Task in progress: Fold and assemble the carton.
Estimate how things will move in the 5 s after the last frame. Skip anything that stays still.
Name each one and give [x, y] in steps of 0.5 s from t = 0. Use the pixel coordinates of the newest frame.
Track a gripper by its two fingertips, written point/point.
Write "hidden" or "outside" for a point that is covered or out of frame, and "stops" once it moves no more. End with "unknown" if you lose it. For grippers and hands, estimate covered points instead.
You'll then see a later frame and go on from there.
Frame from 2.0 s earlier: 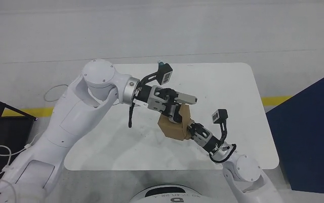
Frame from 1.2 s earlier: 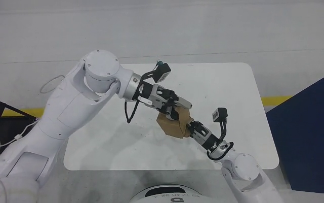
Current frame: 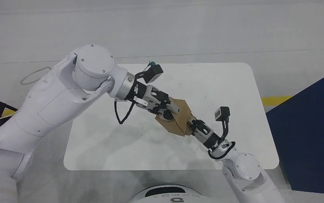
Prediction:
brown cardboard carton: [175, 117] [173, 114] [172, 113] [173, 116] [179, 119] [182, 119] [181, 118] [182, 118] [185, 119] stops
robot's left gripper: [174, 114]/[180, 111] [168, 112]/[175, 109] [165, 111]/[174, 106] [169, 103]/[177, 98] [180, 106]/[186, 104] [177, 109]/[188, 106] [169, 109]/[185, 107] [155, 105]/[186, 102] [153, 104]/[182, 103] [157, 108]/[189, 106] [167, 107]/[198, 107]
robot's right gripper: [182, 114]/[182, 114] [181, 113]/[181, 114] [182, 114]/[181, 114] [181, 115]/[181, 115] [184, 116]/[184, 116] [186, 116]/[186, 116] stops

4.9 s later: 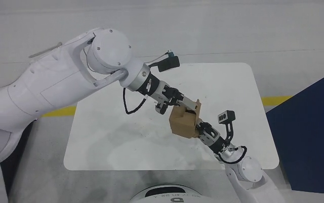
robot's left gripper: [166, 108]/[197, 107] [168, 110]/[203, 107] [171, 108]/[207, 105] [173, 107]/[206, 106] [180, 109]/[200, 109] [176, 111]/[197, 111] [169, 112]/[198, 113] [172, 112]/[189, 113] [169, 113]/[186, 113] [168, 115]/[185, 116] [169, 116]/[187, 117]

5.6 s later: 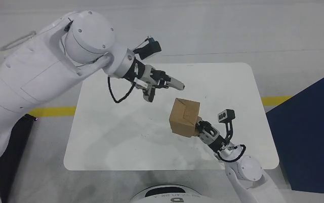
brown cardboard carton: [185, 118] [191, 107] [198, 100] [189, 117] [192, 117] [193, 117] [188, 113] [182, 109] stops
robot's left gripper: [152, 96]/[184, 87] [146, 90]/[157, 69] [146, 90]/[157, 69] [146, 90]/[157, 69] [146, 90]/[157, 69] [146, 90]/[157, 69] [146, 90]/[157, 69] [146, 90]/[157, 69] [147, 91]/[159, 71] [148, 95]/[165, 85] [157, 100]/[178, 92]
robot's right gripper: [188, 114]/[187, 115] [194, 108]/[193, 108] [218, 96]/[218, 97] [200, 111]/[200, 111] [200, 102]/[211, 109] [206, 110]/[227, 115] [199, 109]/[213, 112] [189, 97]/[189, 97] [182, 97]/[188, 94] [198, 108]/[213, 105] [198, 117]/[215, 119]

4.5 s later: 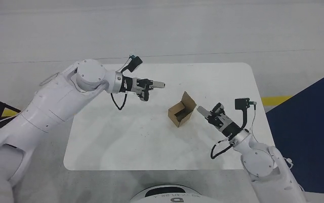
brown cardboard carton: [181, 111] [181, 111] [181, 111] [189, 117] stops
robot's left gripper: [148, 95]/[165, 85] [157, 100]/[178, 92] [168, 102]/[186, 98] [180, 113]/[193, 107] [169, 88]/[166, 72] [147, 93]/[126, 81] [146, 101]/[125, 91] [145, 100]/[126, 91] [141, 112]/[151, 107] [149, 110]/[164, 114] [163, 105]/[182, 111]
robot's right gripper: [198, 108]/[213, 105] [198, 117]/[215, 119] [197, 118]/[214, 119] [201, 118]/[218, 120] [204, 115]/[218, 119] [194, 112]/[203, 114] [191, 117]/[200, 120] [196, 116]/[197, 116] [188, 115]/[198, 117] [198, 114]/[205, 118] [199, 117]/[210, 122]

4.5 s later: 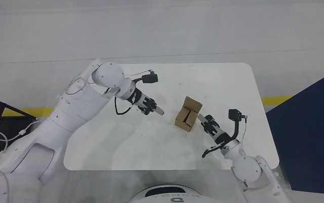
brown cardboard carton: [188, 115] [188, 115] [188, 115] [188, 115] [188, 115] [187, 115] [186, 116] [185, 116] [183, 118] [180, 121] [181, 120]
robot's left gripper: [149, 110]/[164, 114] [163, 105]/[182, 111] [167, 103]/[183, 104] [164, 109]/[182, 112] [173, 111]/[183, 113] [182, 113]/[182, 113] [175, 112]/[181, 114] [153, 111]/[170, 117] [145, 120]/[165, 131] [146, 113]/[169, 123] [148, 112]/[171, 120]
robot's right gripper: [198, 114]/[205, 118] [199, 117]/[210, 122] [201, 115]/[207, 117] [194, 121]/[202, 120] [191, 120]/[200, 121] [190, 120]/[199, 121] [190, 117]/[199, 118] [200, 102]/[205, 105] [189, 99]/[197, 101] [178, 117]/[187, 115] [176, 117]/[187, 116]

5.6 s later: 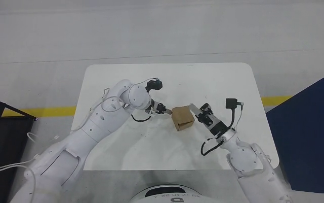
brown cardboard carton: [183, 118] [185, 117] [186, 117] [185, 118] [182, 122] [184, 123] [185, 122] [185, 123] [184, 127] [188, 124] [191, 121]
robot's left gripper: [149, 108]/[172, 113] [154, 100]/[177, 108] [156, 96]/[177, 100] [147, 113]/[168, 120] [152, 111]/[174, 119] [153, 113]/[176, 120] [156, 113]/[179, 122] [158, 110]/[180, 119] [155, 112]/[177, 118] [150, 119]/[171, 128] [160, 105]/[184, 116]
robot's right gripper: [190, 105]/[200, 105] [189, 112]/[207, 112] [186, 114]/[201, 113] [187, 114]/[196, 114] [184, 118]/[194, 117] [184, 119]/[194, 118] [184, 120]/[194, 119] [189, 115]/[197, 118] [190, 115]/[198, 119] [191, 116]/[198, 120] [200, 112]/[206, 116]

